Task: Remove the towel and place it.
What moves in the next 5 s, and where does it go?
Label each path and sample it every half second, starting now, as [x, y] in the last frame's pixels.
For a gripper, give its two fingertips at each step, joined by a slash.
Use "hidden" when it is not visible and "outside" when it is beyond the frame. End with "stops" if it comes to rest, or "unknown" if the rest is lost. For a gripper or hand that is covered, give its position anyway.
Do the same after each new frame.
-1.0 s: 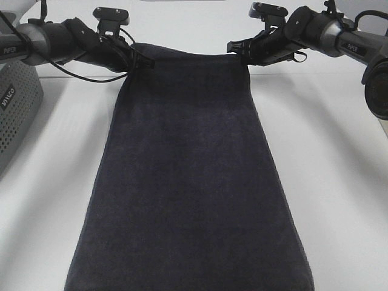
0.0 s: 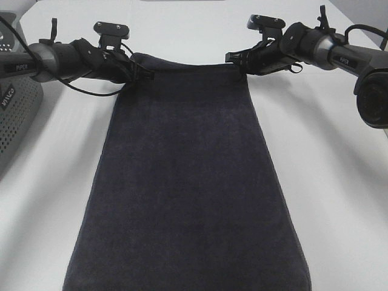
left gripper: [154, 75]/[151, 72] [152, 74]/[146, 69] [150, 73]/[142, 65] [138, 50]/[136, 43] [119, 18]/[123, 10] outside outside outside outside outside outside
right gripper: [226, 58]/[234, 65] [227, 54]/[236, 63] [228, 58]/[236, 69] [241, 52]/[256, 58] [261, 36]/[292, 33] outside outside outside outside outside outside

